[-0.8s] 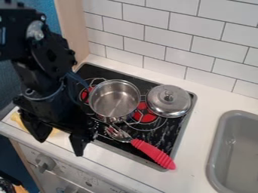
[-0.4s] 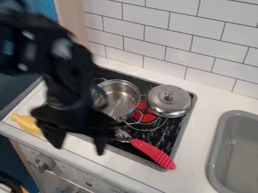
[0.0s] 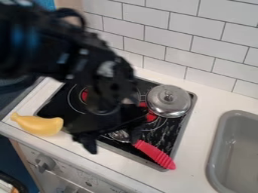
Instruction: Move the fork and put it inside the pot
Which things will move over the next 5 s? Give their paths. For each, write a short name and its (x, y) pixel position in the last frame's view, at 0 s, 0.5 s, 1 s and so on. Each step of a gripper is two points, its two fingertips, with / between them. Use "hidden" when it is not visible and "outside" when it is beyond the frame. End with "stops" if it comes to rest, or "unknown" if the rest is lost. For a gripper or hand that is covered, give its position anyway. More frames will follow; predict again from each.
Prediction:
fork with red handle: (142, 147) (142, 147) (142, 147) (142, 148) (141, 149) (140, 149) (134, 148) (128, 139) (128, 125) (128, 111) (128, 104)
black robot gripper: (94, 154)/(134, 143) (113, 156)/(145, 137) (133, 158)/(156, 132) (141, 159)/(158, 133) (142, 161)/(155, 138) (142, 162)/(152, 143) (138, 163)/(145, 146) (131, 153)/(140, 137) (128, 137)/(140, 124) (125, 120)/(139, 110) (123, 111)/(140, 102)

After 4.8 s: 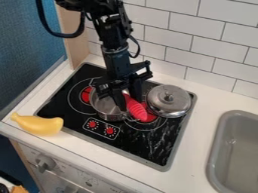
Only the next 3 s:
fork with red handle: (128, 103) (128, 105) (128, 108) stops
black robot gripper: (124, 110)/(139, 102) (122, 112)/(141, 103) (120, 114)/(144, 104) (118, 113)/(145, 104) (111, 97)/(144, 97) (125, 92)/(165, 99) (141, 94)/(187, 104)

